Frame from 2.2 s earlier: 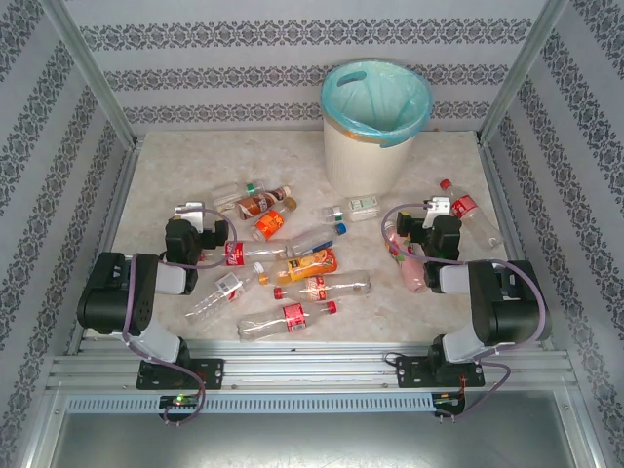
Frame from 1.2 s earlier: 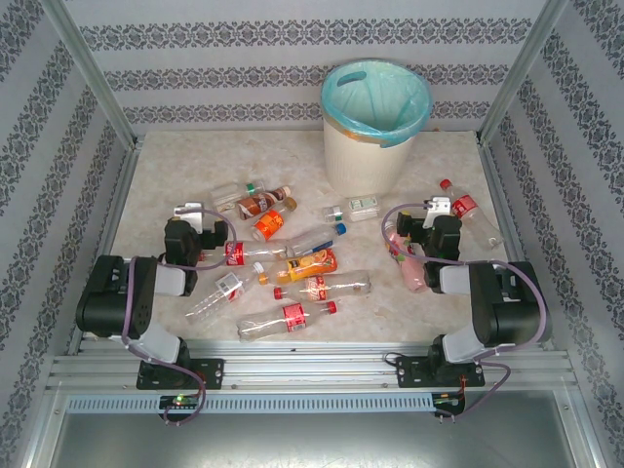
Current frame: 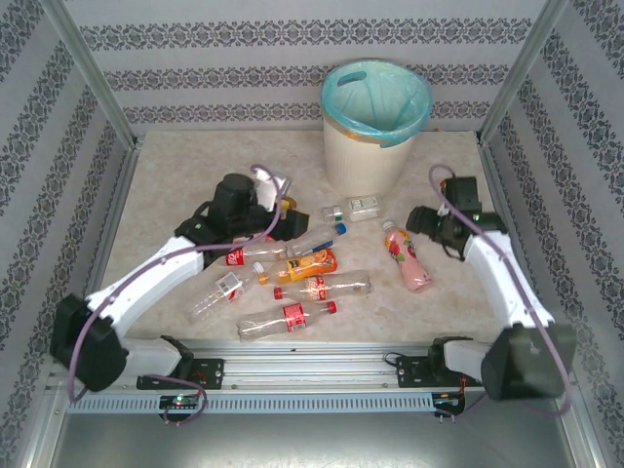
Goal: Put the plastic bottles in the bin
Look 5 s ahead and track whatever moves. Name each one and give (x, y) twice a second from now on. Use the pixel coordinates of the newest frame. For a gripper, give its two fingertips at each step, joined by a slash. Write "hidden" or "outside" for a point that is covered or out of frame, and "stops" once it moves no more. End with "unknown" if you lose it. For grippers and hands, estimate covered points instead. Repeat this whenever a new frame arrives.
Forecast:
clear bottle with red cap and red label: (473, 215) (473, 215) (473, 215) (471, 216) (467, 217) (466, 206) (454, 153) (426, 90) (390, 68) (385, 95) (382, 123)
robot's left gripper: (289, 206)/(309, 217) (347, 211)/(364, 226) (346, 229)/(362, 243) (347, 232)/(364, 245) (351, 225)/(368, 239) (359, 185)/(377, 203) (358, 116)/(382, 129) (352, 97)/(376, 109) (349, 101)/(373, 112) stops
robot's right gripper: (414, 224)/(441, 234) (447, 193)/(480, 200) (449, 199)/(482, 203) (447, 205)/(473, 207) (451, 208)/(471, 210) (456, 186)/(477, 192) (441, 134)/(465, 138) (414, 46)/(440, 46) (370, 65)/(389, 65) (378, 67)/(403, 68) (379, 64)/(408, 66)

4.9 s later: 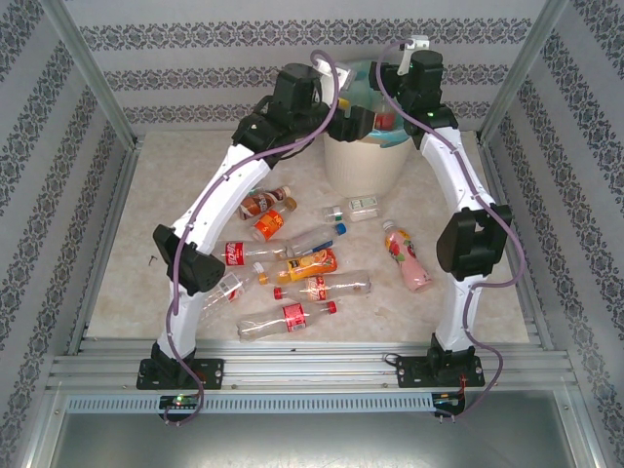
clear bottle with red cap and red label: (382, 123) hidden hidden (365, 142) stops
pink bottle with white cap: (407, 257) (407, 257) (407, 257) (407, 257) (406, 257) (406, 257) (409, 250) (412, 252) (405, 234) (396, 172) (381, 80)
robot's left gripper: (346, 105)/(371, 116) (344, 102)/(369, 113) (321, 111)/(347, 122) (294, 208)/(313, 226) (306, 248)/(324, 264) (322, 258)/(341, 271) (325, 256)/(344, 269) (323, 235)/(341, 252) (310, 239)/(329, 256) (321, 187)/(344, 206) (329, 126)/(352, 138)
robot's right gripper: (379, 65)/(407, 66) (380, 62)/(408, 64) (363, 74)/(394, 72) (409, 202)/(441, 205) (394, 241)/(423, 244) (388, 252)/(414, 254) (392, 249)/(413, 251) (396, 243)/(418, 245) (387, 235)/(408, 236) (376, 167)/(399, 167) (366, 69)/(389, 69)

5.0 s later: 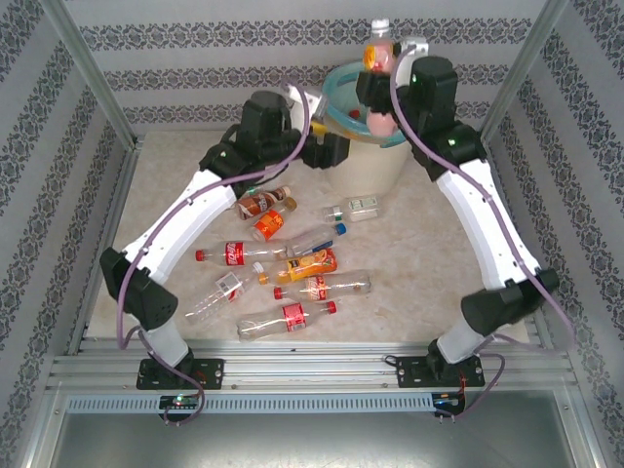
pink bottle with white cap: (381, 81) (375, 70) (384, 86) (386, 131) (381, 135) hidden (381, 135) stops
robot's left gripper: (327, 132)/(350, 143) (349, 117)/(370, 127) (348, 120)/(369, 129) (347, 121)/(369, 130) (341, 119)/(362, 127) (292, 153)/(314, 165) (245, 241)/(263, 263) (257, 277)/(260, 314) (266, 273)/(269, 309) stops
robot's right gripper: (366, 76)/(389, 76) (363, 63)/(385, 61) (371, 70)/(398, 69) (371, 69)/(398, 69) (367, 72)/(393, 71) (355, 76)/(385, 70) (323, 238)/(338, 217) (335, 292)/(337, 269) (337, 298)/(336, 273) (337, 293)/(337, 271) (339, 293)/(339, 269)

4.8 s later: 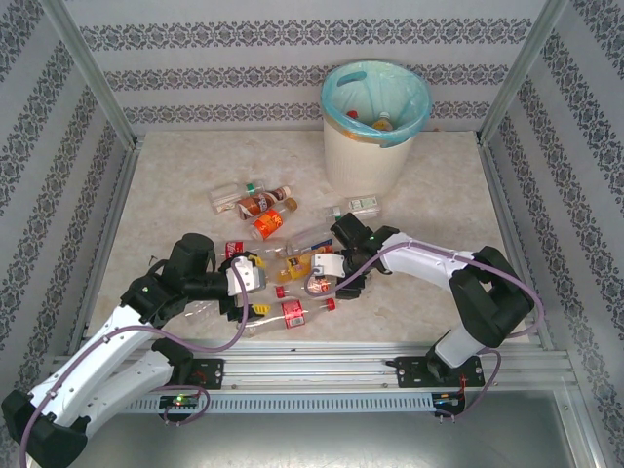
clear cola bottle with red and gold label: (327, 285) (327, 285) (333, 284) (339, 279) (346, 275) (353, 253) (361, 145) (368, 85) (374, 86) (375, 110) (372, 115)
robot's left gripper: (266, 270)/(270, 306) (265, 269)/(269, 305) (265, 264)/(270, 301) (266, 260)/(272, 298) (268, 252)/(275, 290) (264, 202)/(281, 241) (268, 140)/(296, 169) (277, 150)/(304, 176) (278, 153)/(304, 179) (275, 153)/(301, 178) (273, 155)/(299, 179)
robot's right gripper: (339, 292)/(338, 270) (340, 291)/(339, 271) (348, 290)/(348, 271) (356, 292)/(356, 276) (365, 289)/(366, 275) (369, 269)/(373, 255) (366, 167)/(377, 157) (374, 86)/(386, 81) (371, 91)/(393, 85) (371, 90)/(395, 83) (371, 84)/(387, 80)

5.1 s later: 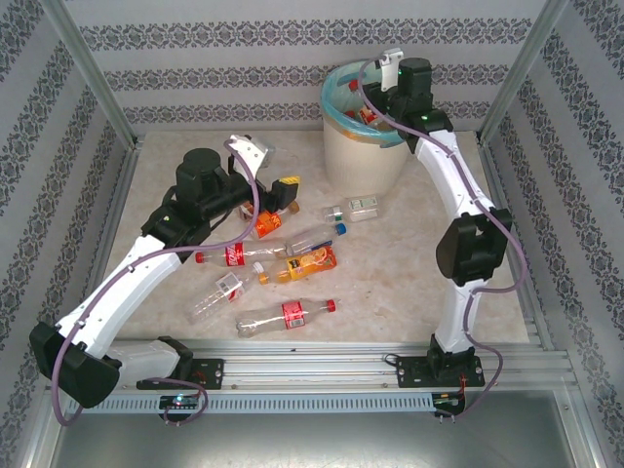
clear bottle with red cap and red label: (284, 316) (284, 316) (284, 316) (284, 316) (284, 316) (284, 316) (284, 315) (285, 313) (308, 276) (329, 194) (340, 110)
robot's left gripper: (271, 155)/(298, 178) (269, 160)/(296, 179) (263, 169)/(290, 184) (235, 209)/(261, 224) (226, 272)/(250, 280) (196, 274)/(227, 274) (171, 261)/(205, 259) (167, 252)/(202, 251) (180, 231)/(215, 233) (242, 176)/(270, 183) (275, 145)/(300, 156)
robot's right gripper: (370, 87)/(384, 83) (370, 74)/(378, 74) (348, 80)/(358, 79) (321, 170)/(335, 158) (299, 307)/(298, 279) (270, 328)/(265, 302) (257, 335)/(251, 310) (261, 333)/(257, 313) (272, 294)/(273, 277) (294, 197)/(303, 182) (322, 61)/(337, 48)

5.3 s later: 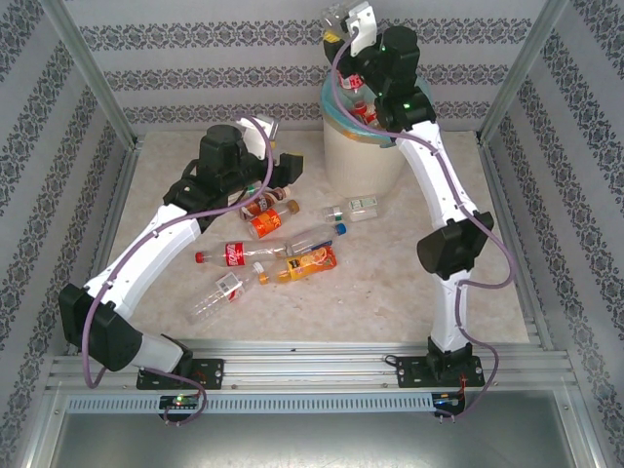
clear bottle with red cap and red label: (345, 60) (342, 88) hidden hidden hidden hidden hidden hidden hidden hidden hidden
robot's left gripper: (275, 145)/(301, 157) (272, 161)/(298, 171) (269, 159)/(295, 170) (268, 163)/(294, 173) (261, 175)/(288, 185) (238, 213)/(265, 223) (224, 257)/(251, 262) (219, 269)/(246, 272) (219, 267)/(246, 270) (221, 263)/(248, 266) (224, 257)/(251, 260)
robot's right gripper: (328, 34)/(344, 25) (323, 68)/(340, 60) (328, 68)/(352, 59) (335, 66)/(352, 60) (313, 61)/(332, 51) (295, 172)/(310, 154) (291, 256)/(297, 227) (290, 273)/(291, 245) (296, 282)/(295, 256) stops

